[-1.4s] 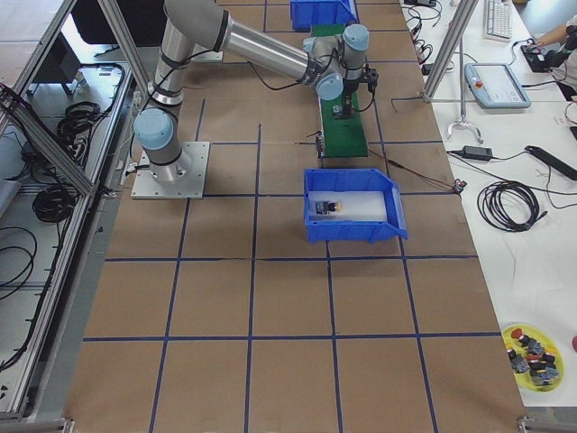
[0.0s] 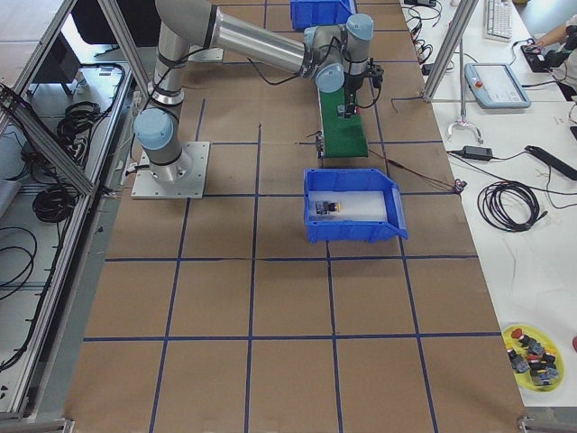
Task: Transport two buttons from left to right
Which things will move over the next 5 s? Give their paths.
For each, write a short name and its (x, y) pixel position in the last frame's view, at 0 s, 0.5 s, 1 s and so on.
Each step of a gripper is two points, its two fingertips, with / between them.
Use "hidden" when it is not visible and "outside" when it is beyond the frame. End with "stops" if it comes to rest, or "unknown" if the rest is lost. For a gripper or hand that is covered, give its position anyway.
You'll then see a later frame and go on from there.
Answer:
red-capped black push button: (347, 110) (349, 124) (352, 144) (357, 175) (361, 204) (361, 206) stops
robot's right gripper: (347, 110)/(348, 117) (350, 119)/(352, 128) (353, 161)/(356, 172) (360, 186)/(364, 197) (360, 200)/(363, 211) (360, 205)/(364, 215) (357, 204)/(360, 215) (358, 198)/(364, 217) (362, 186)/(369, 208) (370, 151)/(379, 173) (359, 106)/(360, 128)

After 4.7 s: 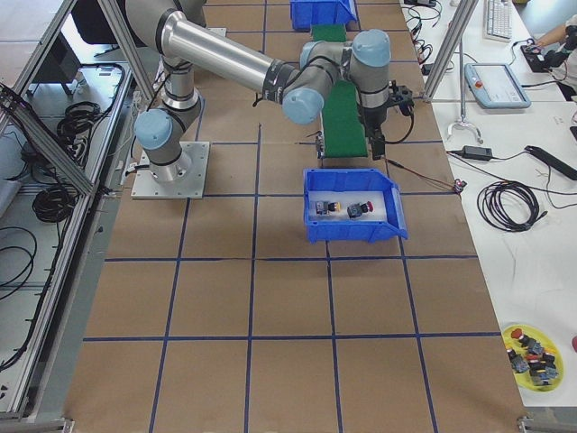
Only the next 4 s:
robot's right gripper: (369, 133)/(376, 154) (349, 80)/(348, 100) (331, 47)/(332, 65) (318, 42)/(318, 61) (302, 44)/(301, 62) (293, 48)/(292, 67) stops

